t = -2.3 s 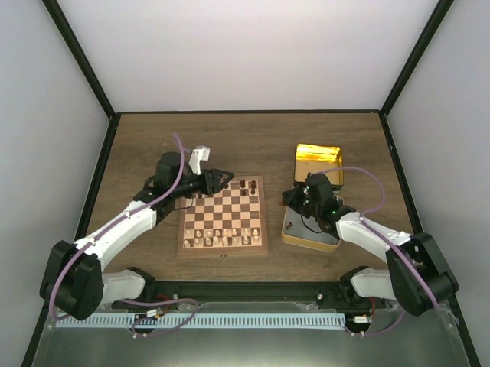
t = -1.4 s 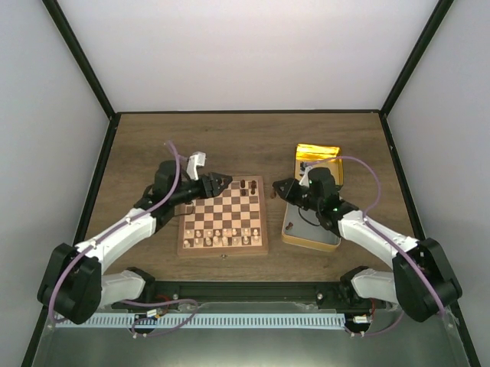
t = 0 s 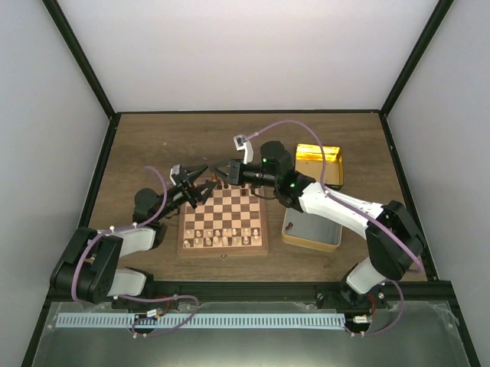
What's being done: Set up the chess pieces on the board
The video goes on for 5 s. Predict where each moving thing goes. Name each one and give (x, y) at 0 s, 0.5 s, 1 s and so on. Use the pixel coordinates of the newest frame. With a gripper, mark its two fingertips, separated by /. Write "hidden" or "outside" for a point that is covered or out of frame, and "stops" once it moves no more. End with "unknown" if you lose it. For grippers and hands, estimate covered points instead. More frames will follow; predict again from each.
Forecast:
robot's left gripper: (216, 179)/(207, 165) (214, 176)/(209, 167) (213, 173)/(211, 170) (204, 171)/(205, 168) (178, 159)/(181, 157) (178, 161)/(182, 159) (180, 162)/(184, 160) (178, 161)/(182, 160) (170, 159)/(174, 158) stops
robot's right gripper: (211, 168)/(212, 168) (208, 171)/(209, 171) (208, 171)/(210, 170) (225, 175)/(227, 174) (216, 200)/(218, 199) (216, 205)/(218, 203) (218, 208)/(222, 205) (208, 199)/(219, 193) (215, 207)/(225, 203) (219, 206)/(225, 204) (222, 206)/(224, 205)

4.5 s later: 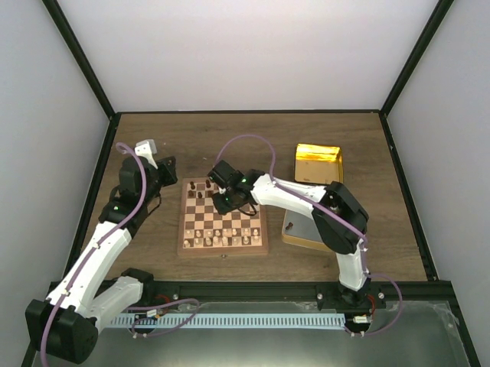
dark chess knight: hidden hidden hidden hidden hidden hidden hidden (195, 167) hidden (205, 174) (206, 176)
robot's left gripper: (169, 159)/(173, 158) (167, 158)/(171, 157) (167, 158)/(171, 157) (167, 159)/(172, 157) (168, 159)/(172, 157) (169, 159)/(173, 157) (183, 155)/(186, 154) (194, 158)/(196, 157) (195, 158)/(196, 157) (185, 159)/(196, 154) (201, 176)/(207, 174)
robot's right gripper: (219, 206)/(225, 204) (222, 205)/(224, 204) (234, 181)/(236, 180) (231, 180)/(234, 179) (232, 180)/(236, 179) (229, 175)/(237, 174) (208, 168)/(219, 162) (192, 173)/(198, 167) (192, 169)/(195, 167) (202, 175)/(204, 172) (206, 177)/(208, 173)

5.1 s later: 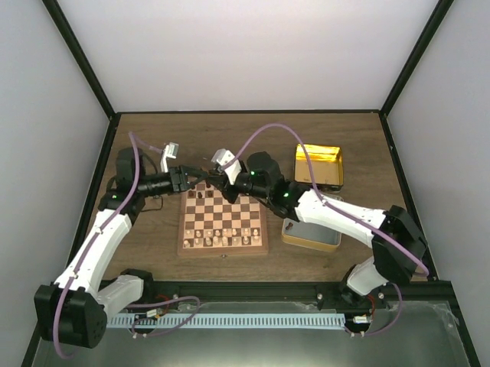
dark chess knight: (207, 177) (206, 178) (196, 178) hidden hidden hidden hidden hidden (200, 185) stops
robot's left gripper: (202, 177)/(207, 174) (203, 173)/(204, 172) (192, 170)/(194, 170) (190, 176)/(193, 175) (199, 175)/(202, 174) (197, 179)/(201, 178) (198, 180)/(202, 180) (195, 178)/(203, 177) (186, 158)/(199, 156) (190, 157)/(203, 156) (191, 159)/(204, 159)
robot's right gripper: (205, 178)/(207, 174) (204, 182)/(206, 178) (203, 190)/(214, 174) (232, 182)/(247, 174) (240, 177)/(256, 171) (241, 177)/(257, 171) (242, 177)/(258, 171) (243, 175)/(259, 170) (286, 169)/(298, 172) (298, 202)/(309, 205) (299, 198)/(307, 200)

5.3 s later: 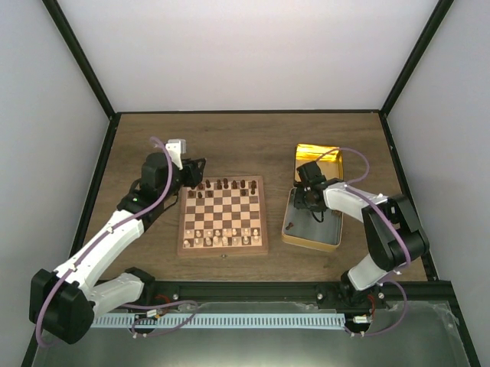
dark chess pawn: hidden hidden hidden (303, 212) (303, 212) (302, 213) (299, 207) (282, 198) (262, 198) (257, 196) hidden
robot's left gripper: (192, 160)/(205, 160) (192, 160)/(205, 160) (192, 160)/(205, 160) (192, 161)/(205, 161) (192, 162)/(205, 162) (194, 163)/(207, 164) (210, 168)/(222, 169) (247, 187)/(259, 192) (248, 198)/(260, 204) (249, 195)/(258, 199) (253, 197)/(256, 198)
robot's right gripper: (301, 202)/(309, 203) (297, 204)/(306, 206) (298, 200)/(306, 201) (300, 204)/(308, 205) (301, 205)/(306, 206) (300, 206)/(304, 207) (299, 199)/(303, 201) (282, 191)/(285, 194) (261, 190)/(262, 194) (256, 190)/(258, 194) (254, 192)/(255, 196)

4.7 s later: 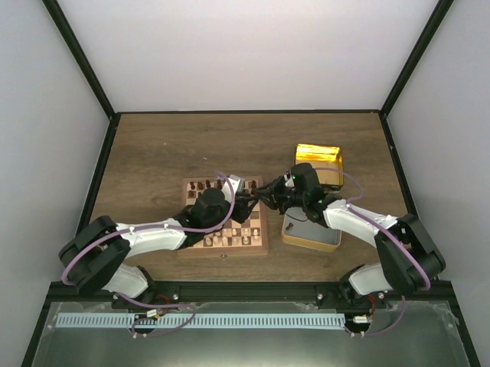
dark chess pawn: (256, 196) hidden hidden hidden hidden hidden (218, 193) stops
robot's left gripper: (251, 196)/(258, 199) (253, 197)/(255, 198) (234, 192)/(236, 192) (217, 195)/(219, 196) (216, 194)/(218, 194) (214, 192)/(220, 194) (210, 176)/(219, 178) (195, 156)/(209, 157) (198, 156)/(211, 158) stops
robot's right gripper: (255, 191)/(257, 195) (253, 191)/(256, 197) (260, 179)/(269, 190) (268, 182)/(279, 192) (270, 182)/(282, 192) (270, 182)/(281, 192) (286, 182)/(297, 190) (322, 200)/(333, 208) (330, 205)/(338, 210) (321, 205)/(328, 210) (320, 199)/(332, 207)

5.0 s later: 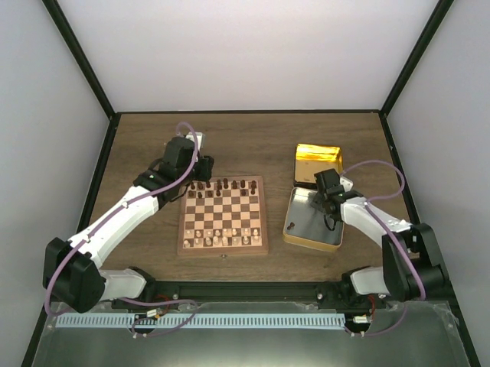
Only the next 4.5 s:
robot's left gripper: (199, 159)/(213, 160) (200, 160)/(213, 161) (200, 161)/(213, 162) (201, 160)/(214, 162) (201, 160)/(214, 162) (201, 161)/(214, 163) (201, 161)/(214, 163) (200, 160)/(213, 161) (194, 160)/(208, 161) (188, 159)/(203, 160)
robot's right gripper: (320, 200)/(333, 207) (319, 202)/(332, 208) (318, 207)/(334, 216) (320, 218)/(332, 226) (321, 217)/(327, 221) (320, 210)/(331, 215) (324, 202)/(329, 204) (315, 202)/(317, 203) (267, 201)/(269, 202) (255, 210)/(257, 211)

